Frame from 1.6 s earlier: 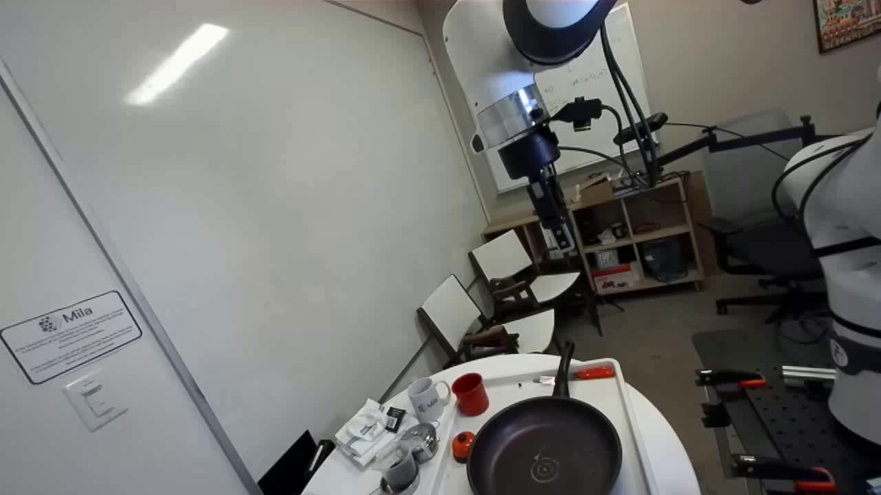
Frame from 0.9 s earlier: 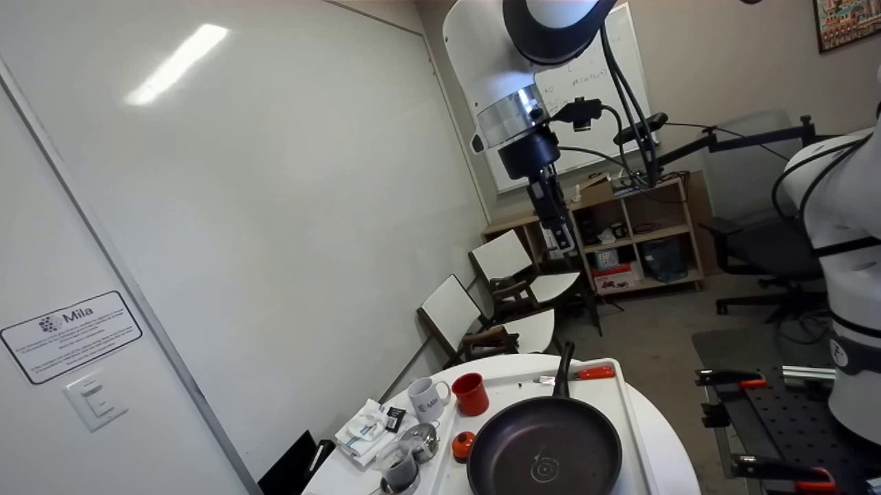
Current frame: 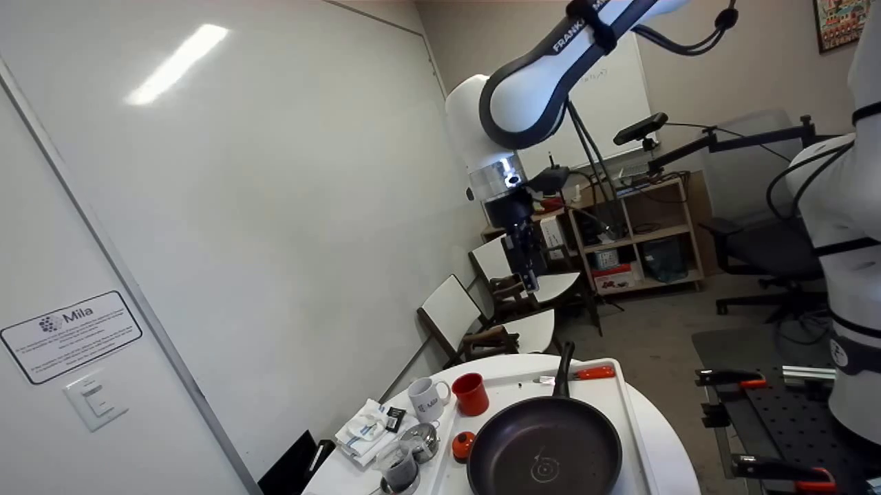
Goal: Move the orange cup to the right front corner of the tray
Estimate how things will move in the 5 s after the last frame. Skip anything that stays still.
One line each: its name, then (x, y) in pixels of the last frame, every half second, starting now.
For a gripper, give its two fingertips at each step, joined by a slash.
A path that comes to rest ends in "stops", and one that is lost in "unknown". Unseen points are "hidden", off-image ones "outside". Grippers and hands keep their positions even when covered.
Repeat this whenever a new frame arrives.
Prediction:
gripper: (540, 270)/(532, 290) (529, 302)/(516, 321) (503, 321)/(478, 333) (498, 321)/(471, 333) (501, 329)/(473, 342) (500, 332)/(474, 345) (502, 337)/(474, 350) (495, 345)/(467, 358) (489, 350)/(462, 363) (495, 365)/(468, 379) (502, 373)/(479, 385)

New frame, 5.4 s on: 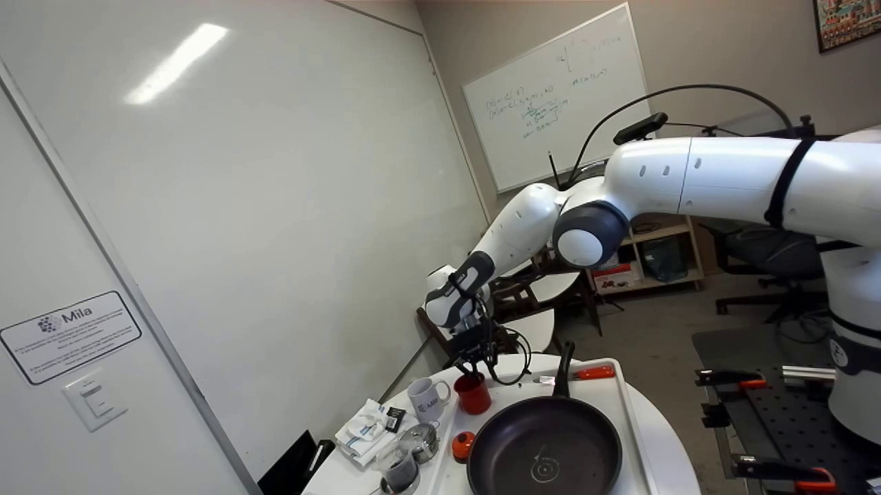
orange-red cup: (472, 393) (473, 391) (469, 382) (481, 366) (493, 350) (507, 335) (530, 327) (544, 322) (545, 331) (545, 347) (546, 349)
gripper: (496, 379)/(485, 385) (490, 381)/(488, 382) (485, 372)/(484, 373) (486, 356)/(484, 357) (499, 338)/(497, 339) (522, 326)/(521, 328) (544, 317)/(542, 319) (558, 312)/(556, 313) (560, 321)/(558, 322) (561, 336)/(559, 338) (562, 339)/(560, 341)

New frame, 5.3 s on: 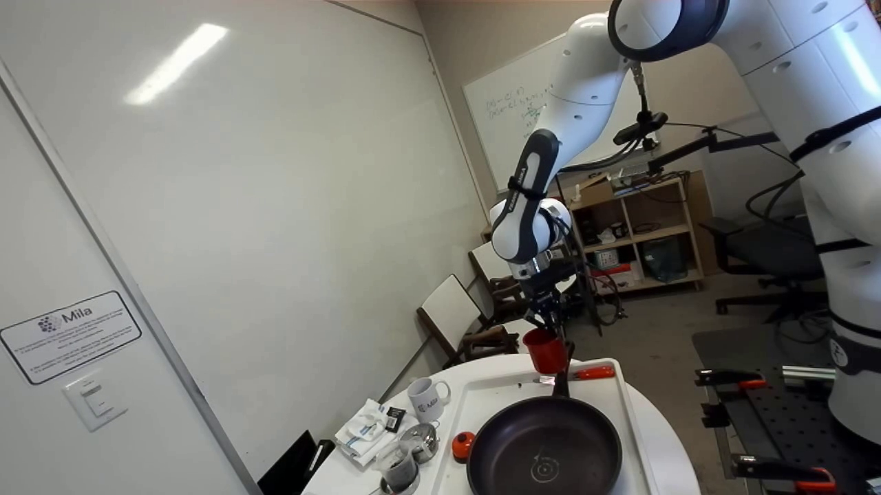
orange-red cup: (546, 351) (553, 355) (567, 361) (582, 367) (593, 379) stops
gripper: (562, 340)/(560, 341) (568, 343)/(566, 344) (586, 349)/(584, 351) (599, 356)/(597, 358) (611, 369)/(609, 370) (608, 370)/(606, 371) (607, 372)/(605, 373) (608, 373)/(605, 375) (615, 369)/(598, 377) (620, 362)/(588, 377) (620, 361)/(587, 376)

